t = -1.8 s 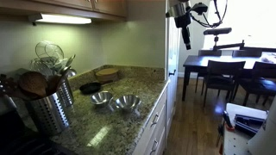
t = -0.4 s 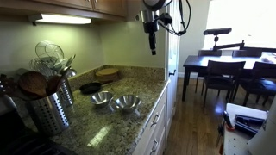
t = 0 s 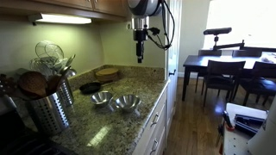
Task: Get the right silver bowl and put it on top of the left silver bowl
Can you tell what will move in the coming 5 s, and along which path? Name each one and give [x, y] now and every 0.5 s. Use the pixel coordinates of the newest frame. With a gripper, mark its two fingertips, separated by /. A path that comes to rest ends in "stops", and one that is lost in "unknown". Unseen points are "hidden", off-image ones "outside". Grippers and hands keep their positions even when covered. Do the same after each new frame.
silver bowl: [128, 103] [128, 103] [128, 103] [128, 103] [128, 103] [128, 103] [128, 103] [128, 103] [128, 101] [129, 96] [129, 91]
gripper: [141, 59]/[140, 63] [136, 70]/[134, 72] [132, 78]/[131, 80] [131, 84]/[129, 87] [129, 88]/[128, 92] [127, 91]/[126, 95] [127, 94]/[127, 98] [129, 99]/[129, 102] [130, 100]/[130, 102] [130, 96]/[130, 97] [131, 89]/[131, 89]

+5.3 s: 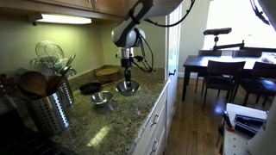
silver bowl: [128, 88] [120, 82] [113, 86] [110, 87] [105, 88] [102, 90] [101, 92] [102, 93] [102, 95] [102, 98] [103, 100]
gripper: [129, 86]/[129, 86] [123, 80]/[123, 80] [117, 84]/[116, 84] [114, 85]/[114, 86] [110, 86]/[110, 86] [106, 89]/[106, 90] [106, 89]/[105, 89] [106, 91]/[105, 91] [107, 91]/[107, 91] [108, 89]/[106, 91] [111, 85]/[108, 89]

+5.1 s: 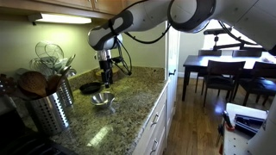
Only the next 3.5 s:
gripper: [112, 84]/[108, 88] [115, 77]/[112, 82] [121, 77]/[119, 81] [126, 76]/[124, 79] [130, 78]/[129, 82] [135, 73]/[134, 76] [141, 68]/[139, 71] [143, 59]/[140, 64]

